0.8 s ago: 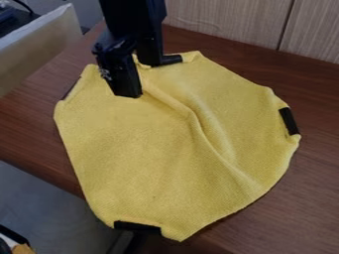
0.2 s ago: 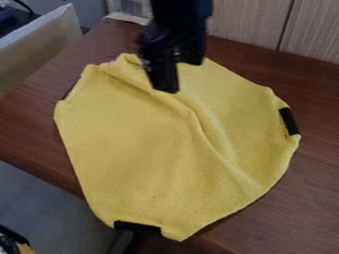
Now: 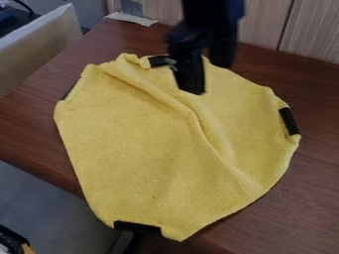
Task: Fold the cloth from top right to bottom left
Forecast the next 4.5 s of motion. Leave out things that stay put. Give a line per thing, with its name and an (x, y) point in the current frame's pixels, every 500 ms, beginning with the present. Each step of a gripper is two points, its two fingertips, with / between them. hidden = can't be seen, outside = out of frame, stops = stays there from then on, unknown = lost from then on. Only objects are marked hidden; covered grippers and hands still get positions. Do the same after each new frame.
yellow cloth with black tabs: (173, 141) (173, 141) (173, 141) (174, 141) (177, 138) (179, 137) (177, 136) (156, 140) (149, 139) (146, 140)
black robot gripper: (193, 93)/(222, 66) (263, 97)/(301, 82) (284, 106)/(324, 98) (284, 122)/(319, 118) (295, 126)/(311, 126) (300, 125)/(308, 126) (290, 109)/(298, 110) (223, 97)/(230, 98) (165, 121)/(172, 121) (145, 133)/(156, 129)

